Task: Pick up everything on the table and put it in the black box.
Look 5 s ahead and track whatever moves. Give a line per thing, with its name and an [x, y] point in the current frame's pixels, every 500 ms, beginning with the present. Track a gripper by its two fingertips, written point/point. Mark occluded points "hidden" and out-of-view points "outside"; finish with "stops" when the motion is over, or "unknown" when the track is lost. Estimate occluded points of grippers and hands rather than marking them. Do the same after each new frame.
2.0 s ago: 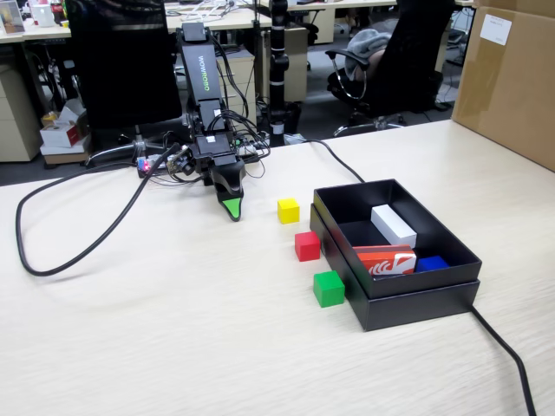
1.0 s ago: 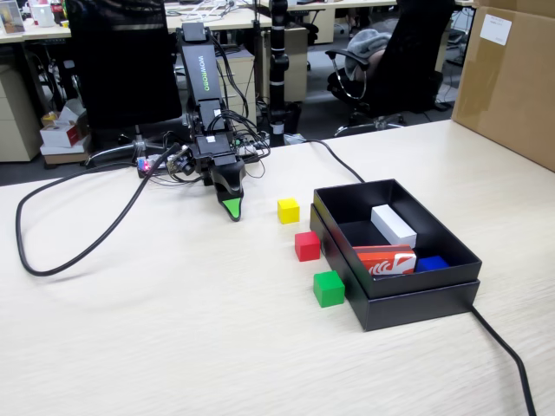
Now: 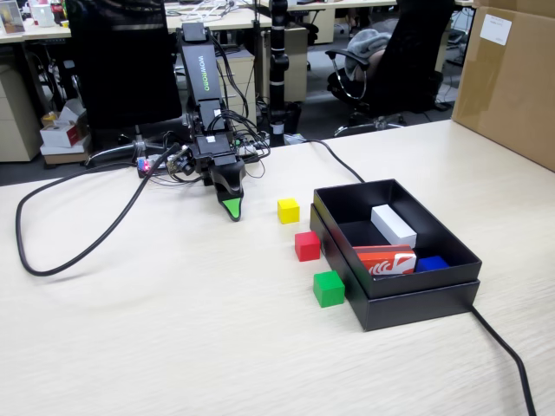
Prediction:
black robot gripper: [236, 219]/[236, 194] [236, 219]/[236, 194] [243, 210]/[244, 189] [254, 195]/[259, 181] [265, 179]/[273, 172] [276, 184]/[286, 186] [282, 194]/[293, 202] [280, 201]/[292, 214] [282, 207]/[293, 221] [285, 210]/[295, 222] [289, 201]/[297, 212]

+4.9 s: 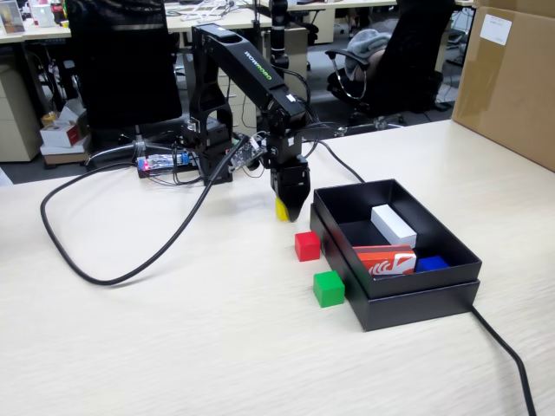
yellow cube: [286, 208] [302, 167] [320, 161] [339, 205] [352, 233] stops
black robot gripper: [285, 210]/[293, 220] [302, 167]/[314, 177] [319, 158]/[333, 167] [337, 199]/[350, 206] [343, 213]/[359, 213] [330, 190]/[356, 172] [301, 188]/[330, 168] [298, 213]/[324, 203] [298, 231]/[318, 231] [302, 238]/[323, 246] [304, 242]/[321, 253]

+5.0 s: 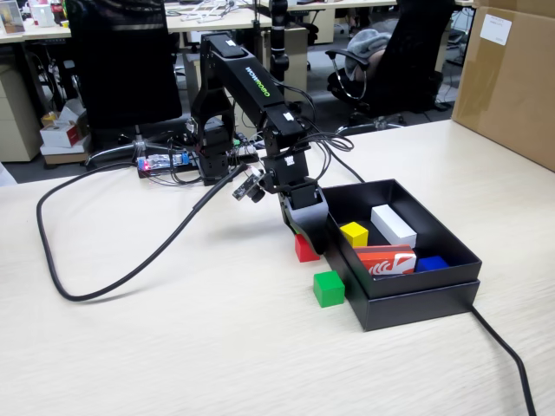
red cube: [308, 247] [306, 244] [331, 224] [357, 203] [368, 215] [377, 235] [382, 247] stops
black robot gripper: [304, 242]/[321, 253] [304, 242]/[316, 253] [327, 221]/[343, 228] [350, 200]/[371, 203] [338, 201]/[360, 194] [318, 208]/[341, 187] [299, 215]/[320, 190] [306, 237]/[323, 223] [315, 260]/[330, 257] [323, 279]/[338, 284] [324, 281]/[336, 289]

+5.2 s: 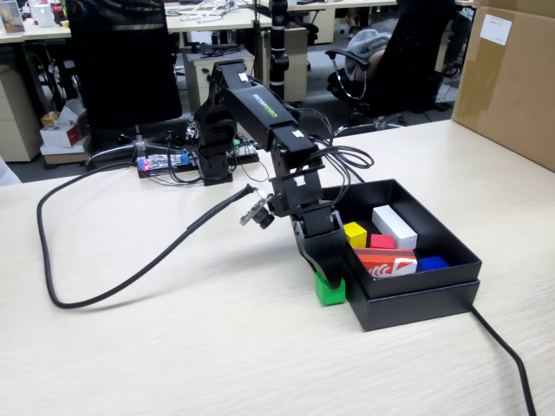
green cube: [330, 287] [305, 272] [325, 211] [363, 183] [360, 214] stops
black robot gripper: [324, 281]/[335, 288] [304, 264]/[309, 270] [322, 207]/[328, 206] [356, 178]/[368, 177] [353, 206]/[372, 209] [347, 194]/[377, 188] [319, 191]/[340, 176] [269, 219]/[276, 206] [249, 219]/[251, 203] [238, 218]/[237, 197] [237, 218]/[237, 194]

